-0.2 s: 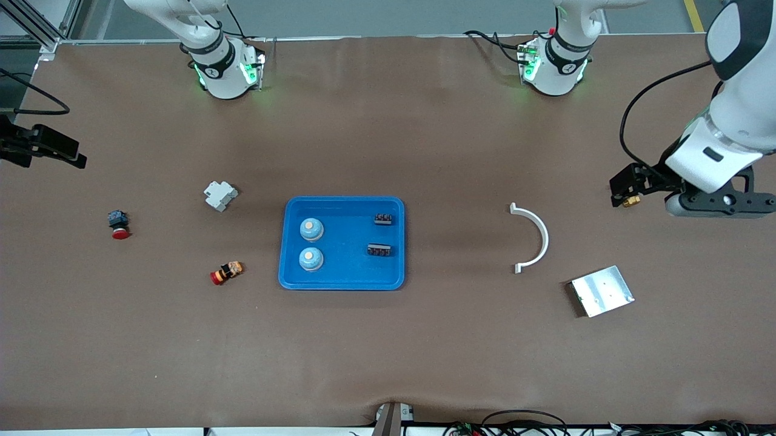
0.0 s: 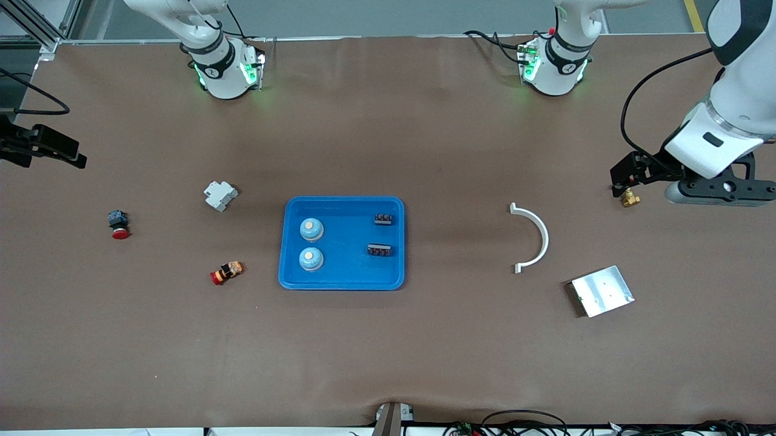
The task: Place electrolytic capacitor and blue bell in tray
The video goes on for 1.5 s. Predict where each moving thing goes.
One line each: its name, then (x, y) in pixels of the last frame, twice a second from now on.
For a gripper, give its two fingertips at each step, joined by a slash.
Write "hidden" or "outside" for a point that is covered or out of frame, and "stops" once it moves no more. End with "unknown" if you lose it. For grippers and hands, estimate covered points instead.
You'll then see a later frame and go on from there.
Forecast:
robot's left gripper: (616, 195)/(666, 197) (596, 188)/(645, 191) (592, 185)/(640, 186) (593, 184)/(641, 186)

